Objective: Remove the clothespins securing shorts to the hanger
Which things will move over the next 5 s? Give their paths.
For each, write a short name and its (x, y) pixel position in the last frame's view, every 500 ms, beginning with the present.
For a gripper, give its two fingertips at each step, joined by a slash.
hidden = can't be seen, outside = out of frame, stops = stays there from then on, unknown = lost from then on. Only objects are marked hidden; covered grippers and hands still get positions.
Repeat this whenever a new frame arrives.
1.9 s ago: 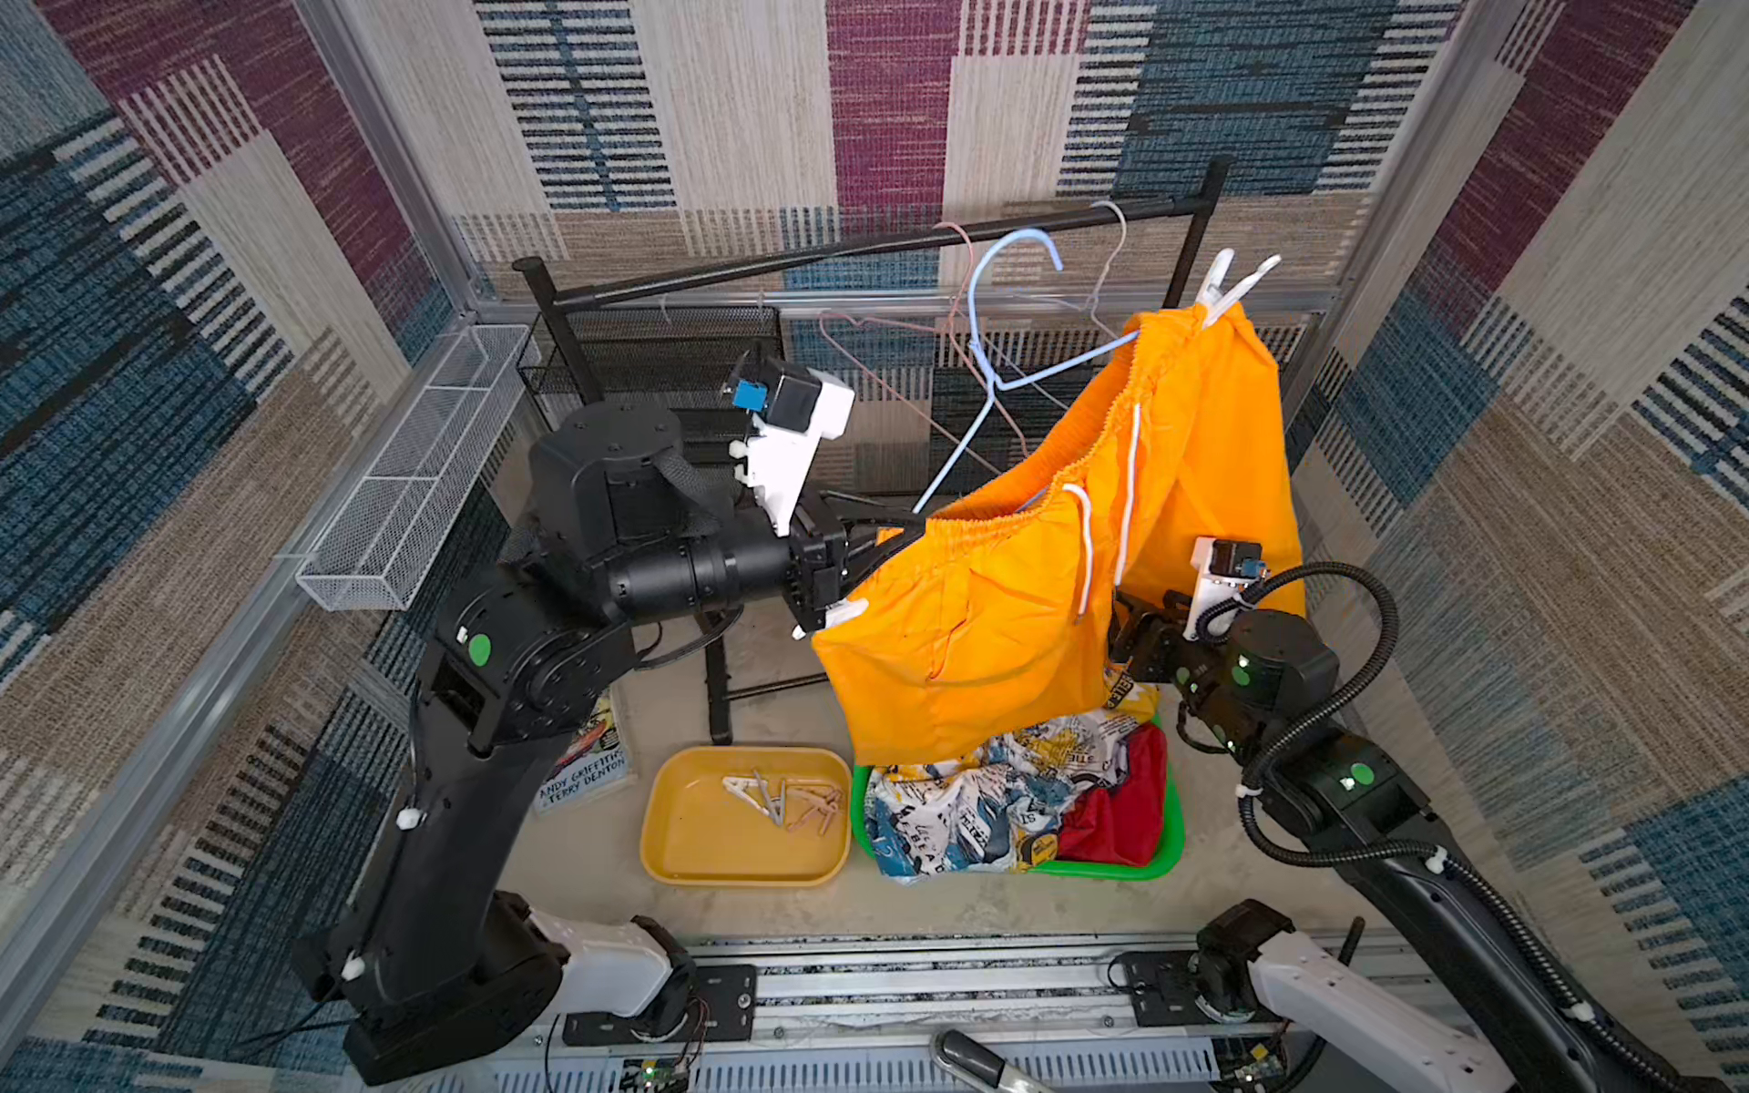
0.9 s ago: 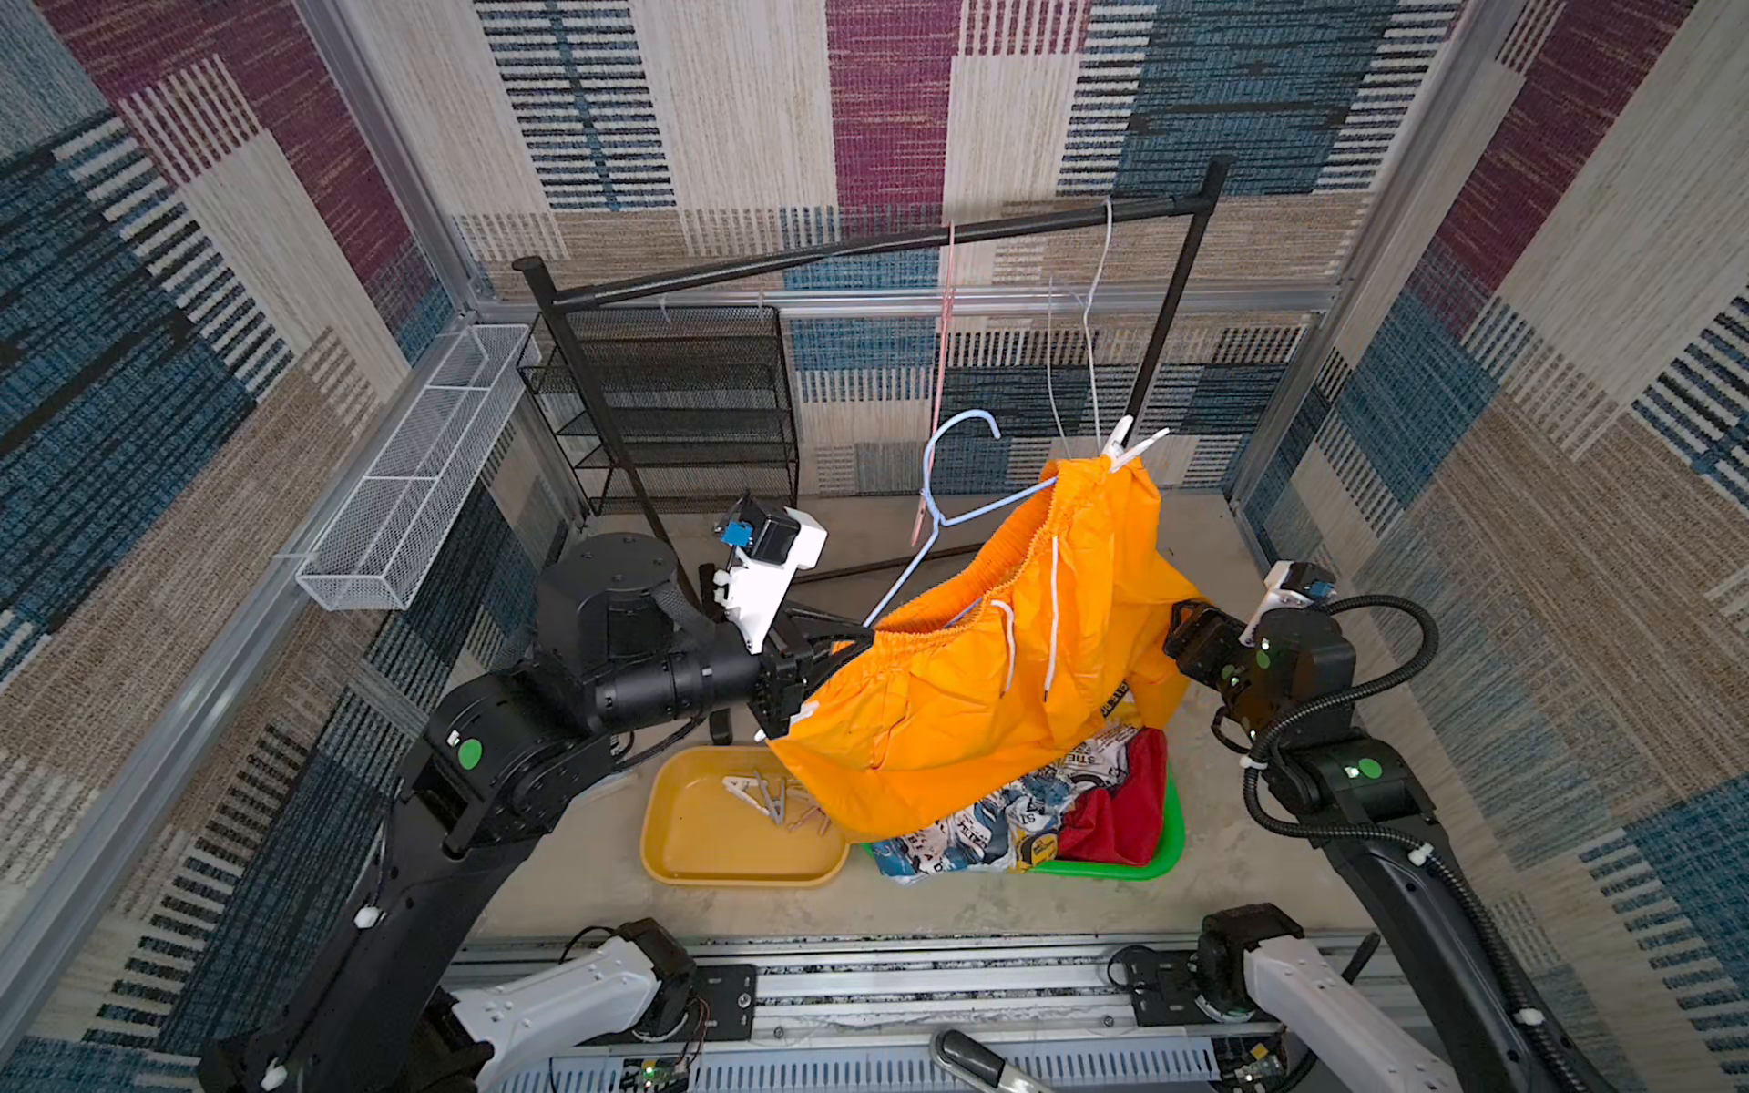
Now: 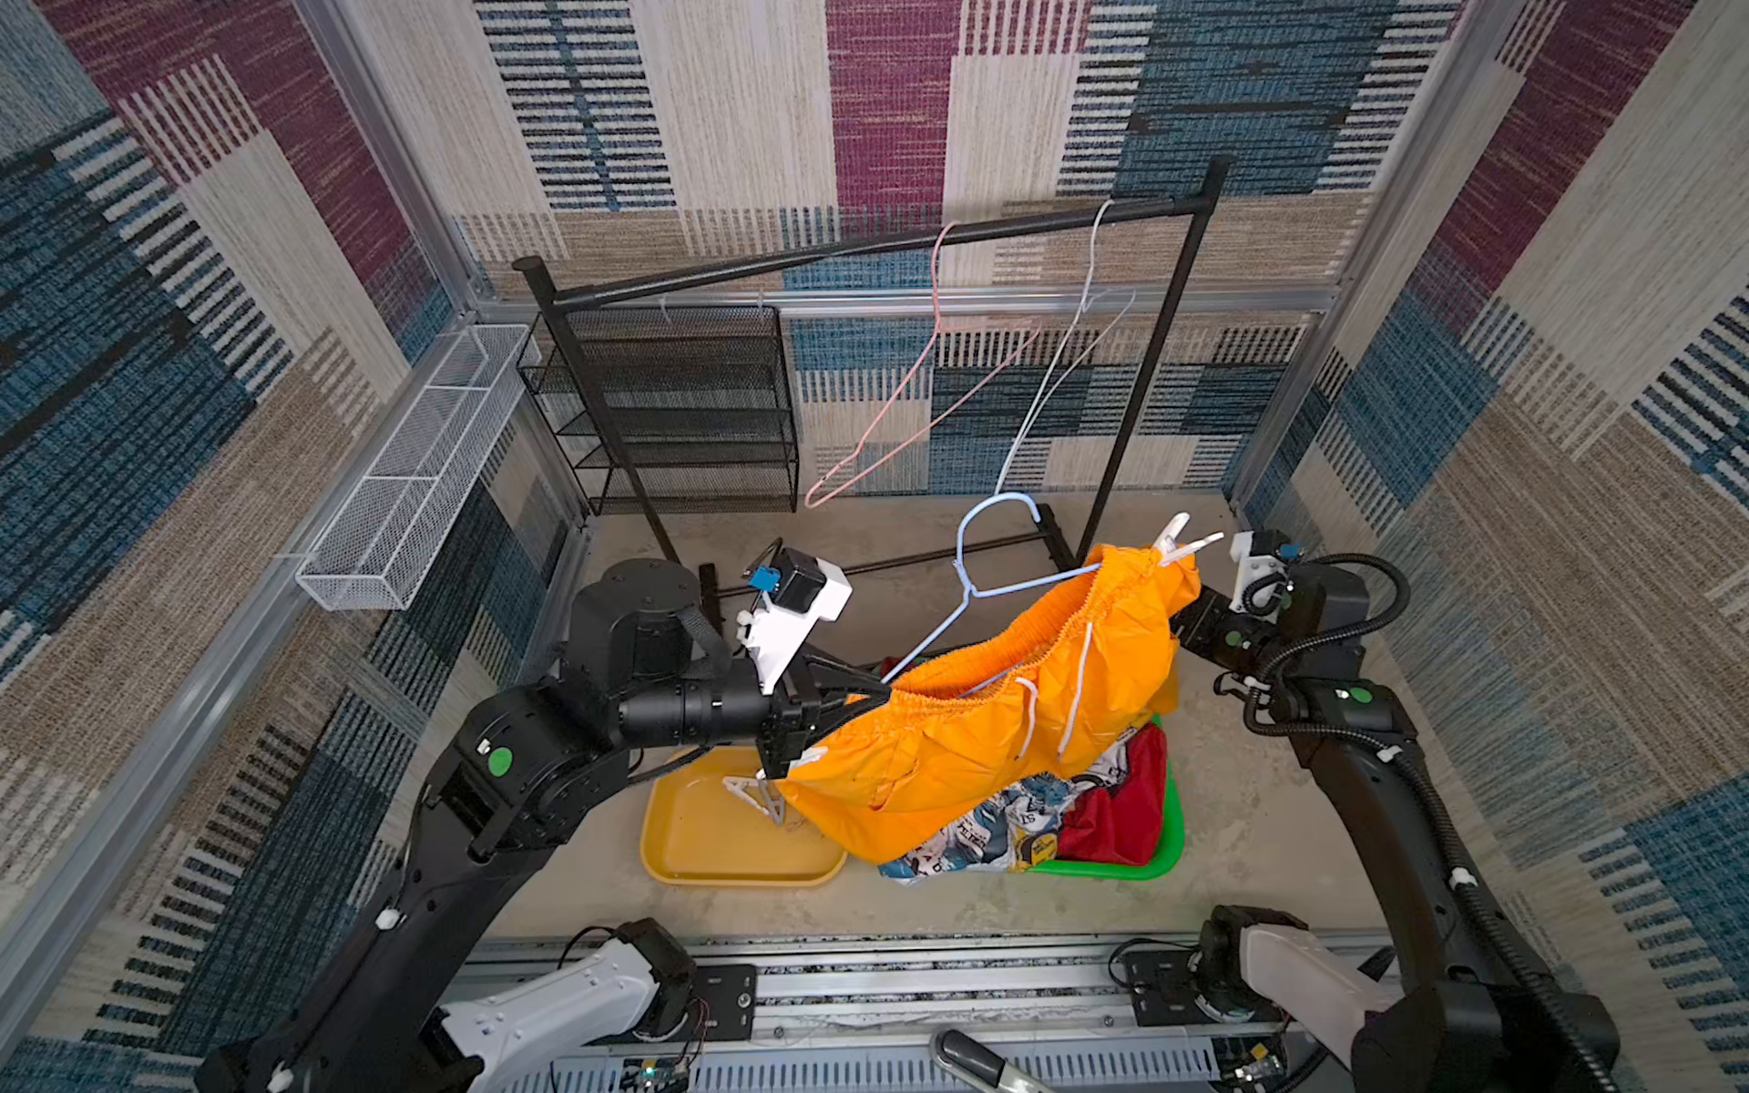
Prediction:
orange shorts: (995, 708) (995, 720) (991, 737) (989, 748) (993, 751) (1008, 745) (1017, 727) (1014, 719) stops
light blue hanger: (989, 623) (999, 627) (1001, 643) (997, 661) (999, 682) (1028, 726) (1042, 743) (1041, 725) (1026, 702) stops
white clothespin: (1181, 541) (1172, 556) (1144, 583) (1119, 604) (1110, 620) (1119, 647) (1104, 631) (1109, 613) (1094, 593) stops
white clothespin: (801, 757) (818, 752) (830, 755) (834, 765) (849, 785) (897, 836) (936, 844) (939, 828) (924, 817) stops
robot's left gripper: (885, 688)/(887, 693) (903, 684)/(906, 689) (913, 698)/(916, 702) (912, 705)/(916, 709) (923, 725)/(926, 729) (959, 791)/(962, 796) (978, 798)/(981, 803) (987, 772)/(990, 777) (966, 752)/(970, 756) stops
robot's right gripper: (1142, 591)/(1176, 609) (1096, 679)/(1120, 688) (1074, 741)/(1100, 751) (1103, 705)/(1141, 724) (1134, 652)/(1176, 672) (1171, 614)/(1216, 637) (1181, 601)/(1229, 625) (1178, 601)/(1229, 624) (1142, 603)/(1195, 625) (1107, 578)/(1152, 606) (1092, 568)/(1127, 601)

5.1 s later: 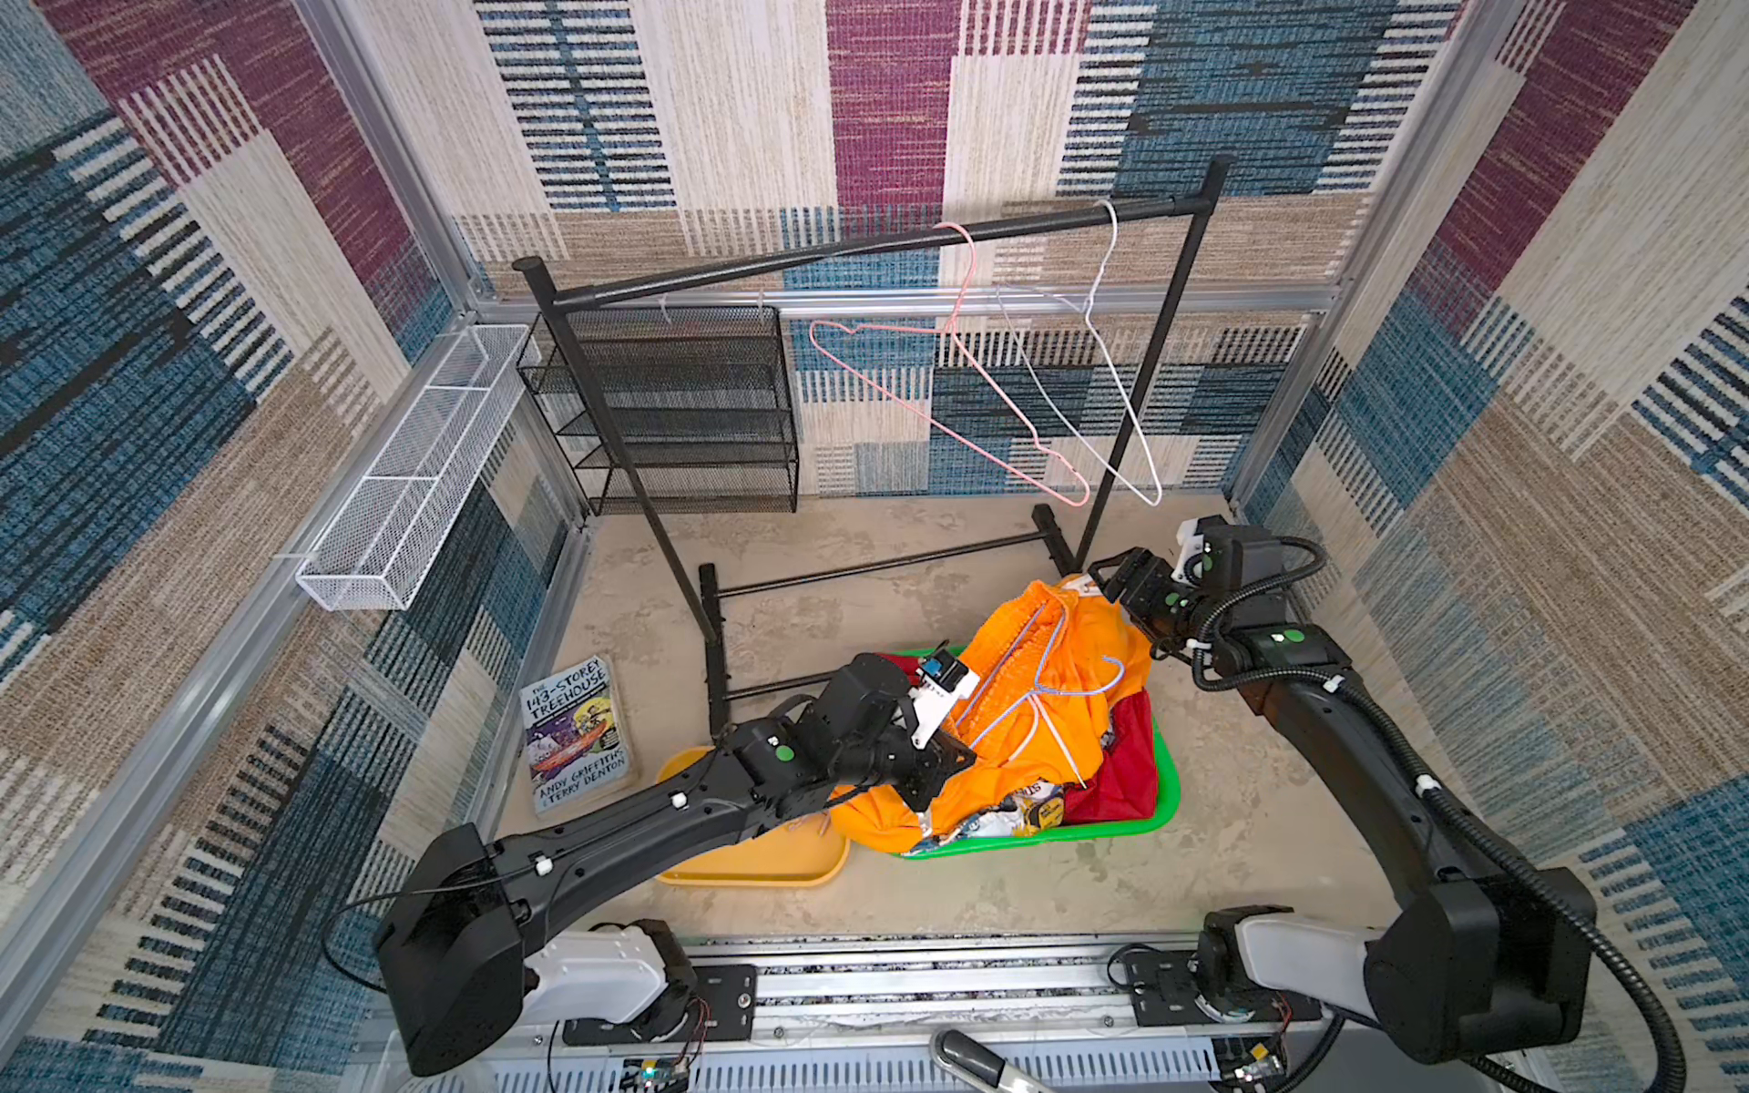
light blue hanger: (1022, 691) (1022, 691) (1022, 691) (1022, 691) (1022, 691) (1023, 692) (1025, 695) (1030, 713) (1039, 732) stops
white clothespin: (1085, 585) (1085, 585) (1085, 585) (1085, 585) (1085, 585) (1086, 585) (1090, 584) (1109, 590) (1123, 605) (1066, 635) (969, 675)
white clothespin: (924, 817) (924, 817) (926, 817) (926, 817) (928, 817) (929, 819) (929, 823) (936, 834) (946, 847) stops
robot's left gripper: (969, 755)/(973, 759) (972, 757)/(975, 761) (973, 756)/(977, 760) (974, 756)/(978, 760) (975, 758)/(979, 762) (976, 759)/(979, 763) (974, 764)/(978, 767) (978, 774)/(981, 778) (972, 763)/(995, 787) (922, 735)/(963, 771) (798, 706)/(855, 726)
robot's right gripper: (1092, 567)/(1125, 600) (1090, 567)/(1118, 597) (1089, 567)/(1111, 590) (1086, 568)/(1105, 589) (1081, 564)/(1101, 585) (1084, 564)/(1098, 577) (1097, 562)/(1106, 570) (1120, 559)/(1127, 566) (1140, 579)/(1149, 585) (1073, 608)/(1082, 612) (972, 647)/(981, 648)

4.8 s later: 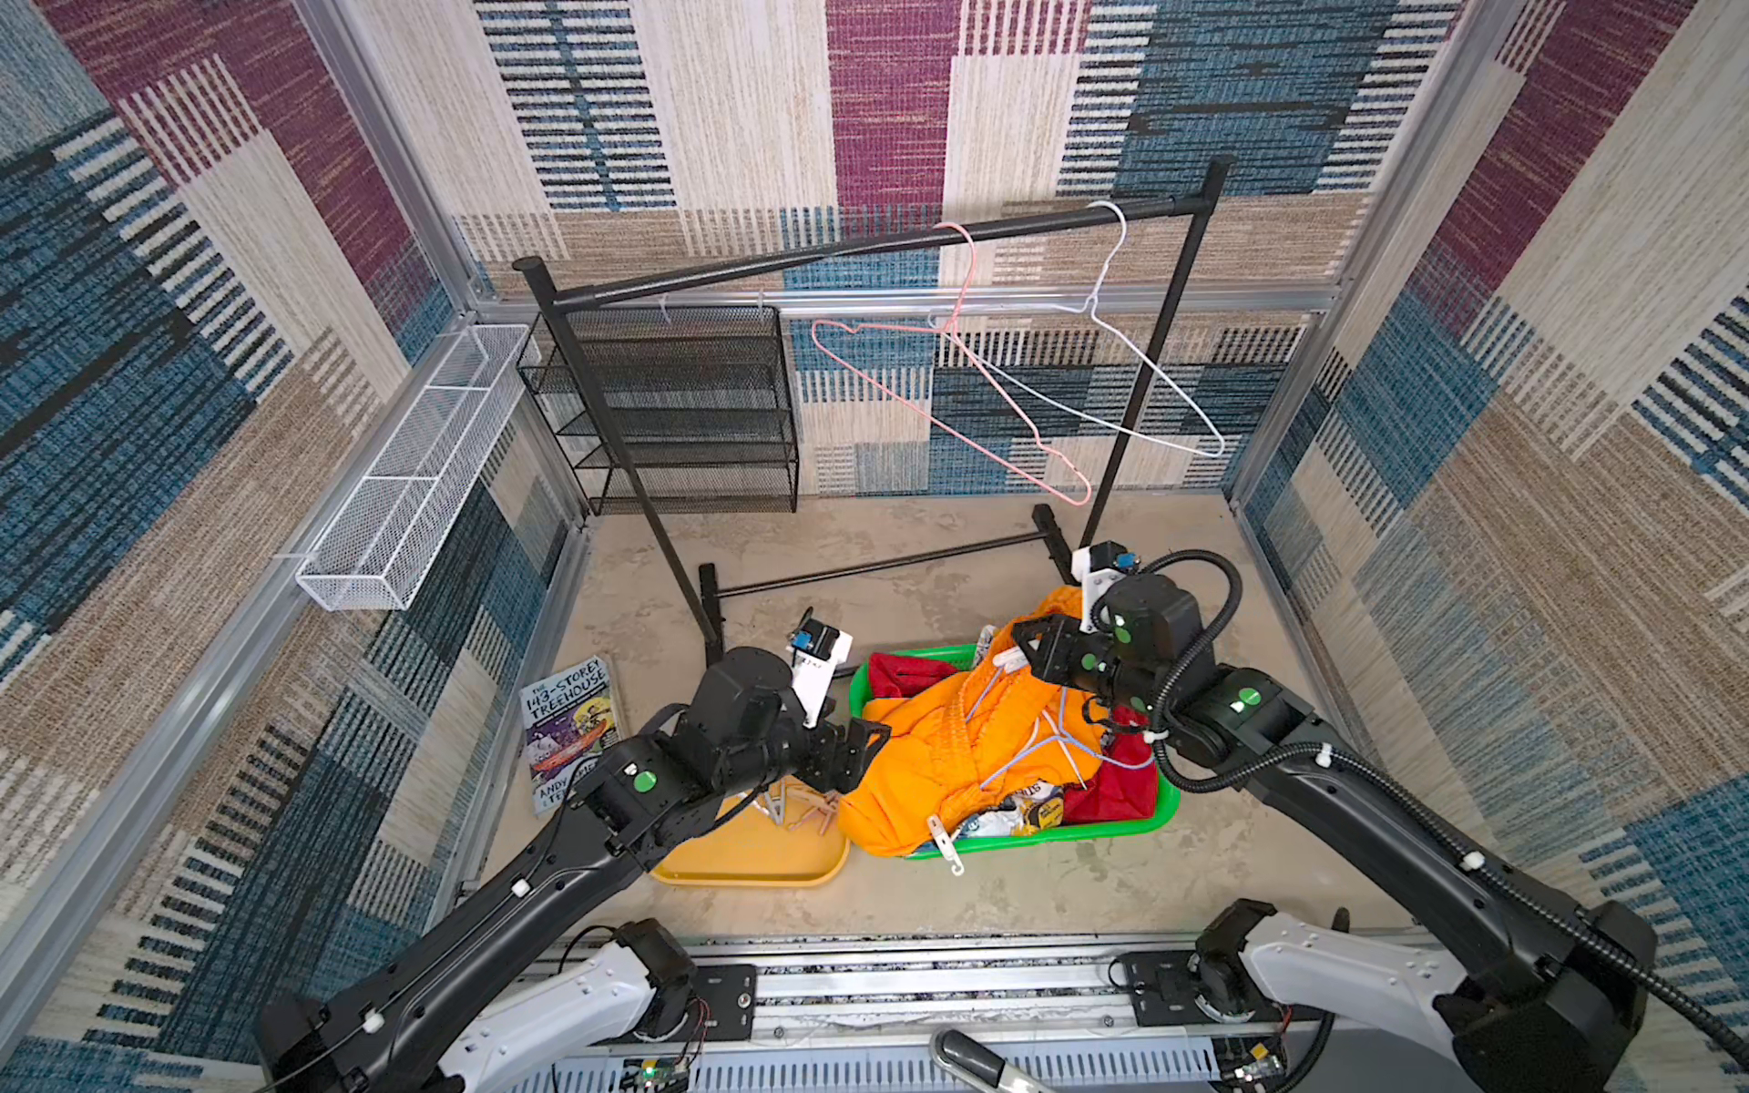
white clothespin: (1011, 659) (885, 708) (803, 745) (743, 784) hidden hidden (782, 771) (791, 771) (795, 771) hidden hidden
robot's left gripper: (835, 706)/(889, 734) (742, 722)/(800, 723) (677, 737)/(729, 710) (652, 737)/(696, 702) (650, 737)/(694, 702) (650, 737)/(693, 701) (644, 736)/(691, 698) (648, 733)/(694, 696) (720, 721)/(765, 704) (808, 721)/(858, 738) (839, 741)/(885, 777)
robot's right gripper: (1013, 631)/(1022, 633) (886, 674)/(897, 674) (787, 719)/(799, 715) (745, 771)/(756, 766) (743, 774)/(756, 767) (742, 745)/(756, 736) (724, 735)/(757, 712) (755, 675)/(803, 653) (933, 656)/(984, 654) (1044, 649)/(1087, 666) (1051, 656)/(1083, 672)

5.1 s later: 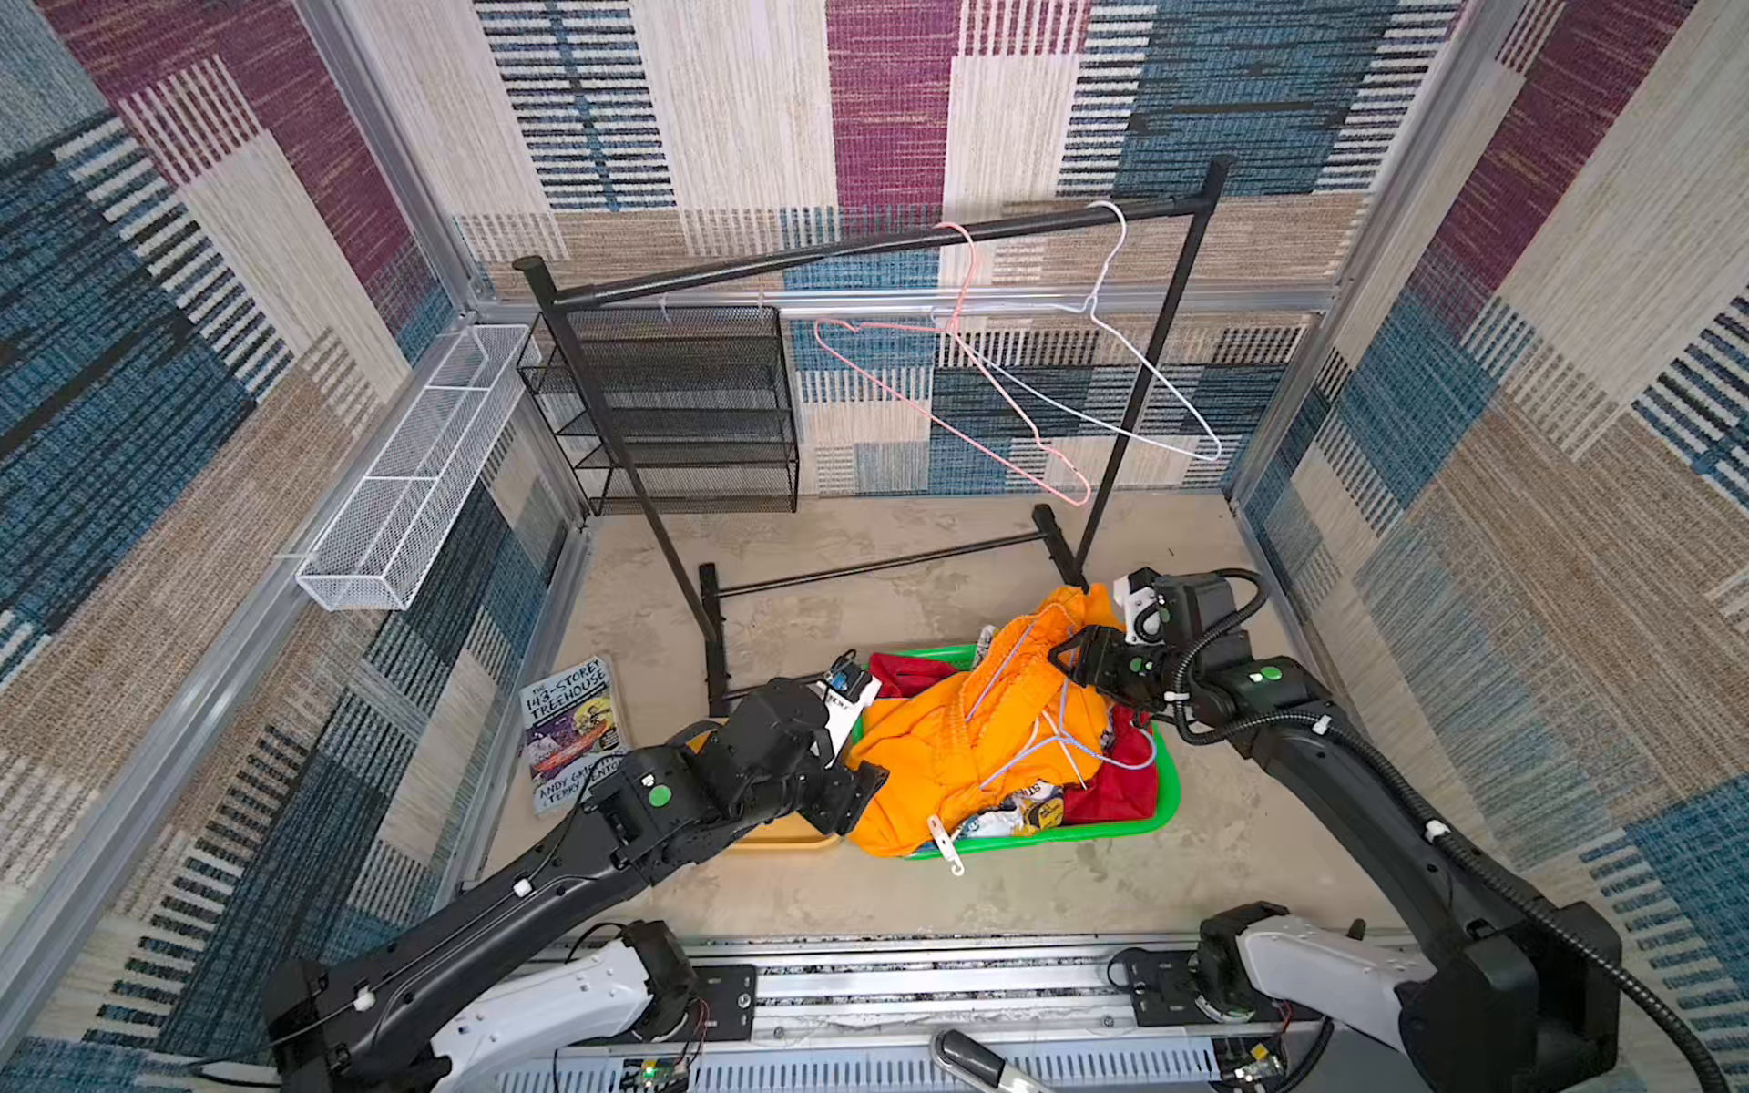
light blue hanger: (1039, 732) (1030, 716) (1036, 727) (1036, 727) (1036, 727) (1025, 710) (1017, 697) (1007, 688) (998, 680) stops
white clothespin: (946, 847) (940, 836) (946, 844) (946, 844) (946, 844) (940, 836) (932, 825) (921, 816) (911, 806) (903, 800) (899, 798)
robot's left gripper: (837, 740)/(885, 776) (840, 742)/(886, 779) (854, 752)/(897, 791) (867, 753)/(909, 795) (866, 750)/(908, 792) (864, 751)/(907, 793) (862, 750)/(905, 792) (864, 751)/(907, 792) (869, 750)/(912, 789) (855, 768)/(907, 805) (874, 777)/(922, 804)
robot's right gripper: (1050, 655)/(1081, 670) (1034, 643)/(1055, 655) (1026, 629)/(1042, 640) (1086, 636)/(1119, 651) (1111, 712)/(1148, 730) (1085, 695)/(1112, 713) (1070, 647)/(1085, 663) (1058, 600)/(1069, 617) (1013, 591)/(1027, 606) (1013, 577)/(1026, 591) (1013, 570)/(1026, 584)

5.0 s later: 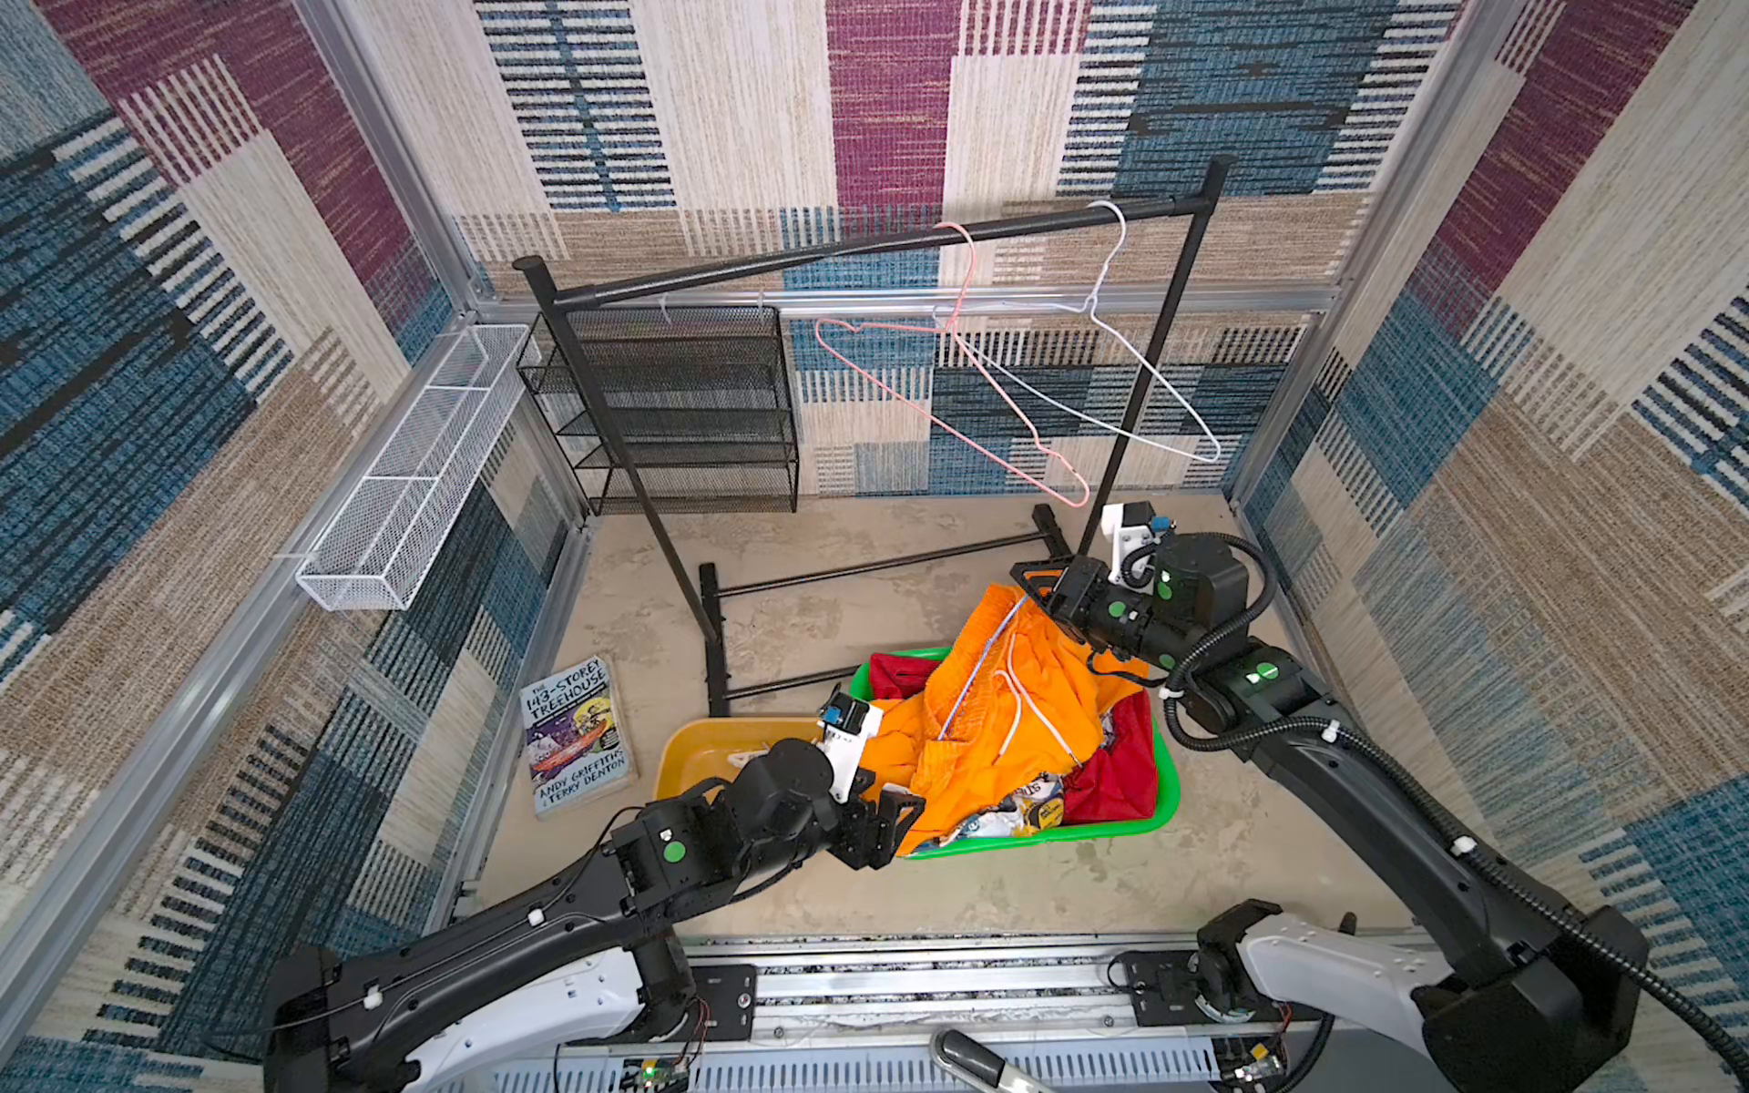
white clothespin: (899, 798) (897, 796) (894, 788) (869, 773) (779, 751) hidden (738, 818) stops
robot's left gripper: (874, 777)/(922, 804) (890, 777)/(922, 794) (899, 778)/(910, 784) (866, 745)/(877, 750) (766, 740)/(778, 739) (756, 780)/(767, 778) (742, 774)/(803, 761) (792, 736)/(851, 738) (872, 733)/(923, 760) (927, 701)/(962, 726) (959, 712)/(969, 719)

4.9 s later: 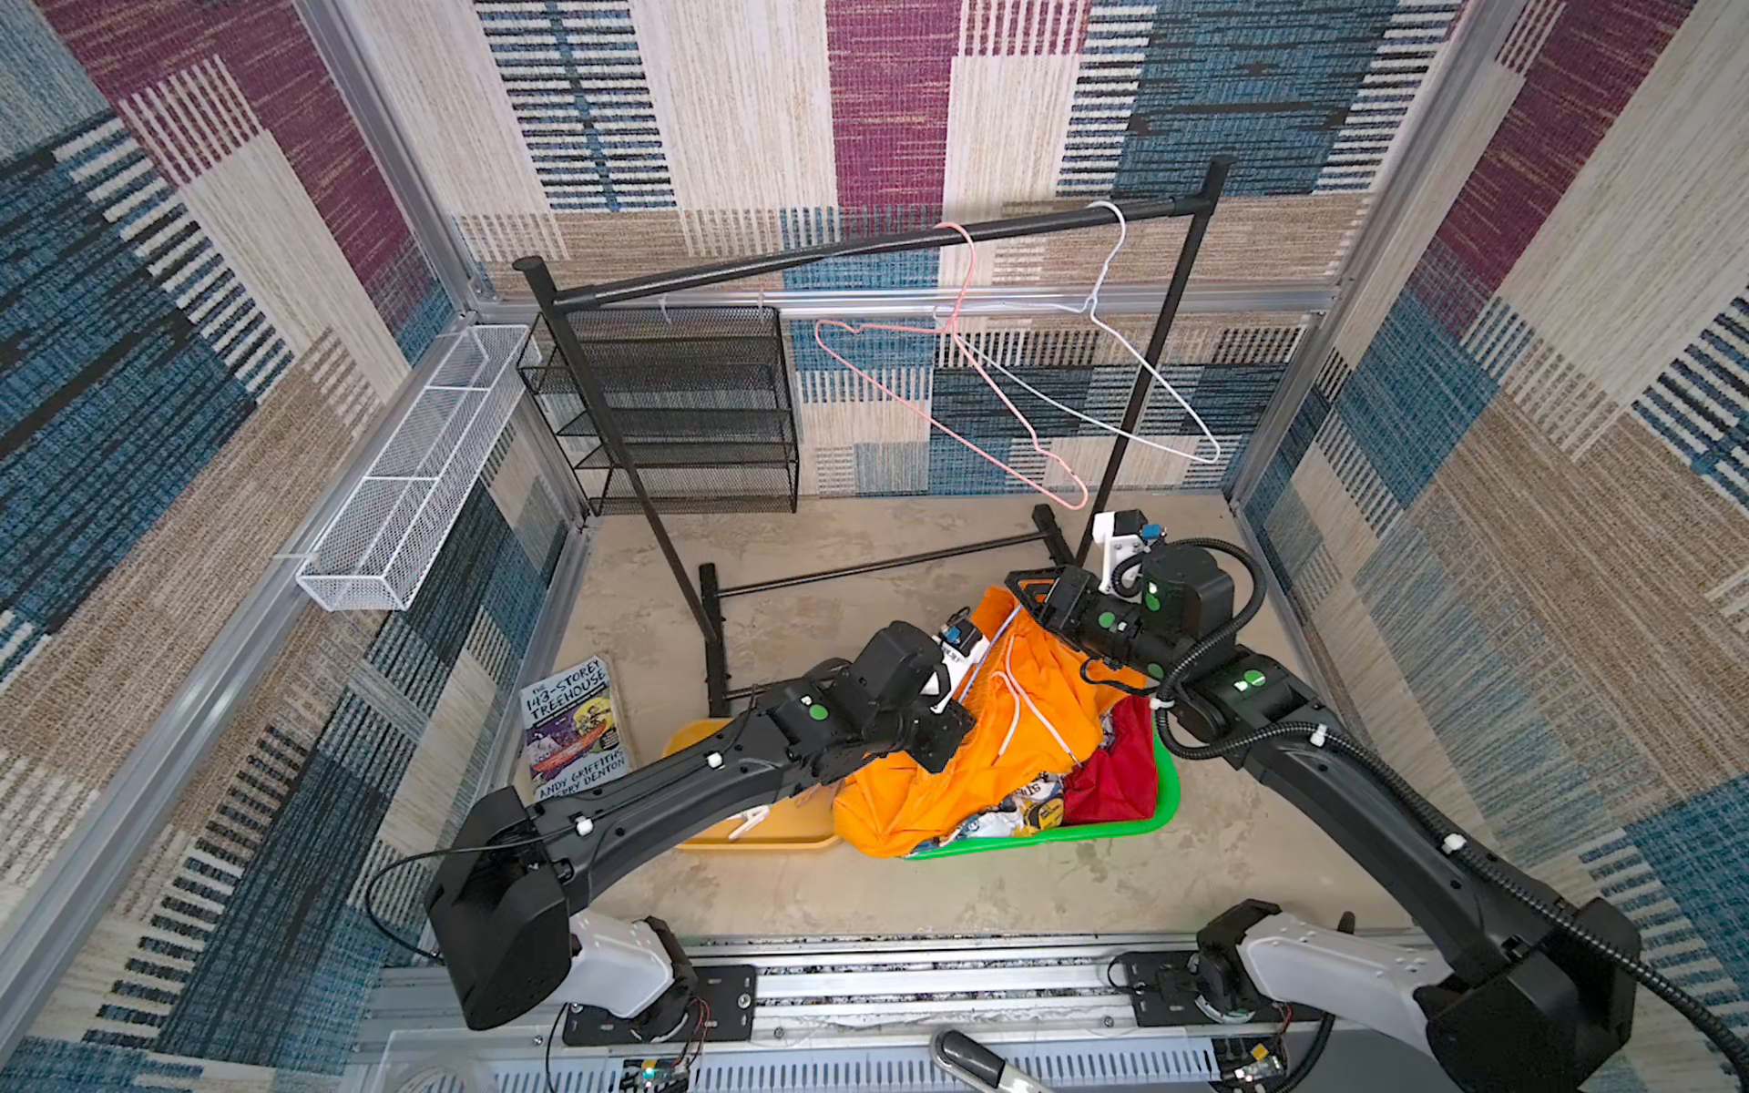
light blue hanger: (989, 672) (987, 667) (989, 661) (994, 664) (1000, 667) (1005, 669) (1006, 662) (1012, 654) (1045, 627) (1092, 584) (1129, 536)
robot's left gripper: (956, 710)/(974, 724) (956, 707)/(959, 710) (959, 705)/(962, 708) (964, 705)/(967, 708) (972, 710)/(975, 713) (979, 713)/(982, 716) (965, 724)/(968, 727) (956, 728)/(959, 732) (991, 706)/(994, 710) (1047, 645)/(1050, 648) (1086, 582)/(1089, 586)
robot's right gripper: (1007, 579)/(1022, 591) (1011, 581)/(1027, 594) (1063, 577)/(1101, 596) (1070, 610)/(1111, 624) (1046, 603)/(1083, 610) (1058, 597)/(1070, 599) (1077, 579)/(1078, 579) (1099, 580)/(1101, 581) (1102, 615)/(1103, 615) (1090, 636)/(1092, 636) (1089, 650)/(1091, 650)

